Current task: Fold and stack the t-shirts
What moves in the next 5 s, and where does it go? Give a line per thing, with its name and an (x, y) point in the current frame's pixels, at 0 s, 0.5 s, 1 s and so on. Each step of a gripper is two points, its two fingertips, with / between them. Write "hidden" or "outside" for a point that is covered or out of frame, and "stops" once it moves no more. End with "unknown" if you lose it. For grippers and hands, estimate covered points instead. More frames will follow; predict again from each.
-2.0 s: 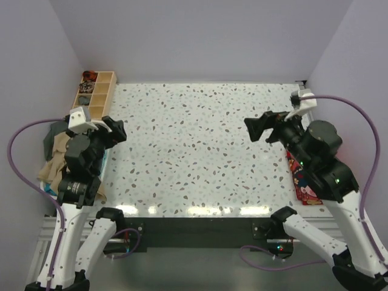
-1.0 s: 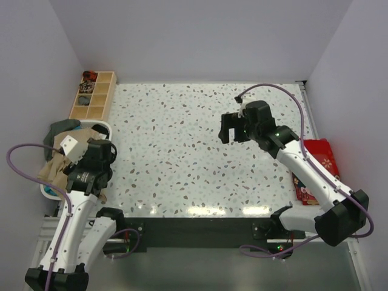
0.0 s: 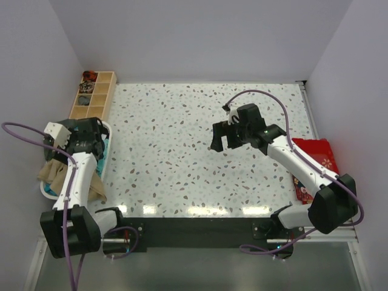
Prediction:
tan t-shirt: (72, 165) (72, 165) (73, 155) (112, 107) (168, 138) (206, 158) (220, 164) (233, 170) (235, 170) (235, 169) (229, 169)
robot's left gripper: (64, 163)/(72, 147) (73, 154)/(74, 152) (67, 116)/(67, 116) (126, 72)/(126, 72) (201, 149)/(205, 151) (183, 133)/(197, 136) (168, 143)/(181, 144) (188, 132)/(200, 133) (216, 153)/(227, 158) (219, 149)/(219, 149) (181, 121)/(181, 121)
robot's right gripper: (211, 147)/(229, 141) (211, 148)/(228, 143) (211, 148)/(228, 143) (217, 140)/(236, 136) (234, 129)/(257, 128) (212, 145)/(229, 144) (208, 155)/(209, 155) (246, 163)/(247, 163) (248, 171)/(249, 171) (247, 169)/(248, 169) (247, 165)/(247, 165)

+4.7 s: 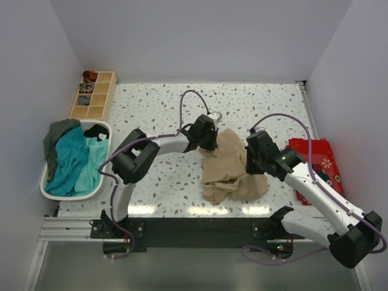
tan t-shirt: (234, 169) (226, 169) (219, 170) (219, 170) (220, 169) (222, 169) (229, 163) (234, 162) stops
robot's left gripper: (215, 145)/(215, 145) (178, 111)/(178, 111) (174, 120)/(176, 120) (178, 147)/(181, 147) (175, 154)/(185, 154) (177, 156)/(186, 156) (185, 144)/(194, 145) (195, 155)/(205, 158) (207, 160)/(218, 165) (211, 157)/(220, 161) (207, 153)/(216, 156)
robot's right gripper: (247, 168)/(248, 168) (245, 169)/(247, 169) (238, 164)/(253, 163) (214, 169)/(228, 164) (209, 178)/(220, 171) (228, 150)/(229, 150) (259, 126)/(259, 126) (262, 119)/(262, 119) (260, 122)/(260, 122) stops

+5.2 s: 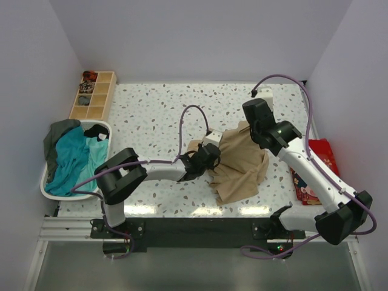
tan t-shirt: (235, 162) (235, 162) (235, 163) (235, 163) (235, 163) (234, 163) (230, 158) (212, 136) (194, 133) (191, 135) (204, 175)
robot's left gripper: (209, 155)/(212, 156) (206, 153)/(211, 155) (200, 155)/(212, 160) (201, 158)/(213, 166) (210, 165)/(210, 165) (207, 160)/(207, 160) (180, 128)/(180, 128) (137, 92)/(137, 92) (95, 83)/(95, 83) (46, 94)/(46, 94) (141, 99)/(141, 99)
robot's right gripper: (262, 124)/(262, 124) (268, 125)/(269, 125) (271, 125)/(271, 125) (271, 125)/(272, 125) (271, 126)/(272, 126) (272, 126)/(272, 126) (273, 126)/(274, 126) (283, 114)/(284, 114) (305, 101)/(306, 101) (345, 93)/(346, 93) (256, 97)/(257, 97)

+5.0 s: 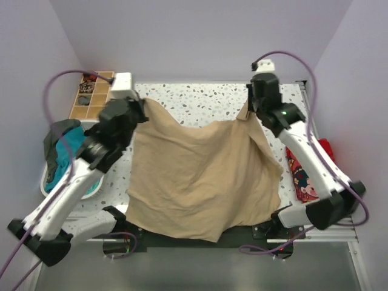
tan t-shirt: (204, 175) (203, 155) (200, 151) (198, 149) stops
robot's left gripper: (141, 99)/(141, 99) (140, 109)/(140, 109) (132, 103)/(135, 102) (164, 105)/(167, 105) (174, 135)/(176, 135) (175, 135)/(177, 135) (171, 137)/(173, 137) (166, 139)/(167, 139) (164, 138)/(166, 138) (168, 136)/(169, 136) (167, 144)/(169, 144)
robot's right gripper: (256, 97)/(257, 97) (256, 95)/(256, 95) (243, 91)/(263, 91) (234, 114)/(251, 113) (237, 130)/(241, 130) (234, 124)/(238, 124) (240, 115)/(245, 116) (259, 106)/(263, 106) (245, 94)/(252, 95) (219, 106)/(225, 106) (222, 100)/(230, 100)

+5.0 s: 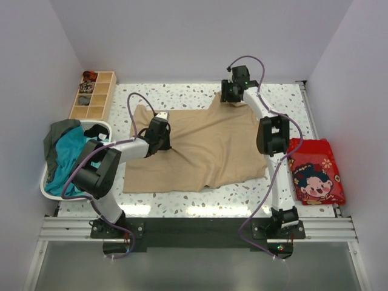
tan t-shirt: (198, 147) (197, 147) (197, 147) (197, 147) (197, 147) (197, 147) (197, 147) (197, 147) (197, 147) (197, 144) (203, 136)
robot's left gripper: (167, 144)/(169, 144) (165, 145)/(167, 145) (166, 138)/(168, 138) (151, 122)/(154, 122) (135, 106)/(140, 105) (129, 108)/(136, 106) (136, 106)/(140, 104) (139, 106)/(139, 106) (141, 106)/(141, 106) (140, 101)/(140, 101) (129, 98)/(129, 98)
robot's right gripper: (222, 101)/(229, 101) (235, 94)/(246, 95) (243, 94)/(256, 95) (237, 114)/(250, 115) (235, 105)/(248, 106) (242, 97)/(255, 99) (241, 98)/(253, 100) (237, 96)/(249, 100) (233, 94)/(238, 96) (237, 93)/(237, 93) (259, 78)/(259, 78)

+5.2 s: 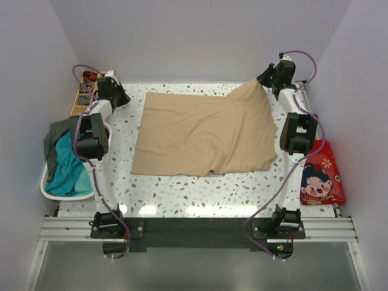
robot's left gripper: (130, 99)/(130, 99) (143, 94)/(146, 93) (149, 95)/(155, 94) (148, 94)/(156, 93) (150, 92)/(150, 92) (150, 95)/(151, 95) (140, 96)/(153, 94) (144, 94)/(156, 92) (147, 94)/(152, 93) (147, 95)/(150, 94) (149, 95)/(149, 95)
robot's right gripper: (258, 78)/(258, 78) (255, 80)/(255, 80) (253, 81)/(253, 81) (251, 85)/(251, 85) (250, 86)/(250, 86) (244, 93)/(245, 93) (244, 93)/(244, 93) (244, 90)/(244, 90) stops

